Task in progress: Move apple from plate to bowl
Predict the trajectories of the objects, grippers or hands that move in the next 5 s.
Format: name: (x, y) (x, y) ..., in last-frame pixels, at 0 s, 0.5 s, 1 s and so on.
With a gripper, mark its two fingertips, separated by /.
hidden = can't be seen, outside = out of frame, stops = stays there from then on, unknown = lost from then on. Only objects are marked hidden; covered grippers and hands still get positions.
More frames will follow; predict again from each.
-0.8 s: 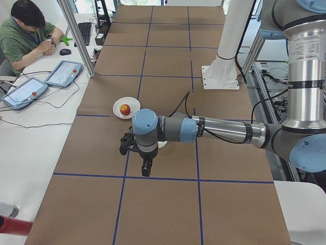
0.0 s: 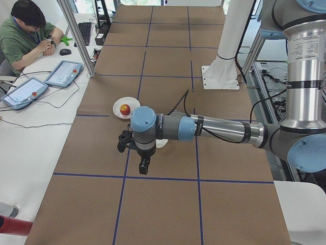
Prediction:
red-yellow apple: (125, 109) (125, 109) (125, 109) (125, 109) (125, 109) (125, 109) (124, 108) (122, 107) (120, 105) (132, 116) (146, 129)
robot gripper: (143, 174)/(146, 166) (136, 151)/(138, 144) (128, 129)/(131, 122) (123, 113)/(125, 107) (124, 114)/(125, 108) (124, 114)/(125, 108) (123, 114)/(125, 108) (122, 112)/(123, 106) (120, 111)/(122, 105) (133, 123)/(134, 116) (147, 136)/(148, 129)

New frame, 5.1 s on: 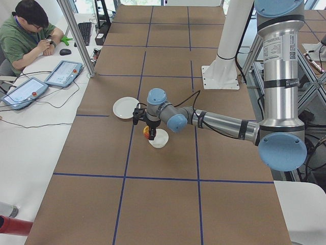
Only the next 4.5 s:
red-yellow apple: (149, 132) (153, 135) (156, 137) (159, 138) (159, 138) (159, 138) hidden hidden hidden hidden
robot gripper: (151, 140)/(152, 132) (156, 143)/(155, 135) (158, 144)/(157, 136) (160, 144)/(159, 137) (158, 144)/(159, 137) (155, 146)/(158, 139) (152, 164)/(154, 156) (148, 182)/(150, 173) stops

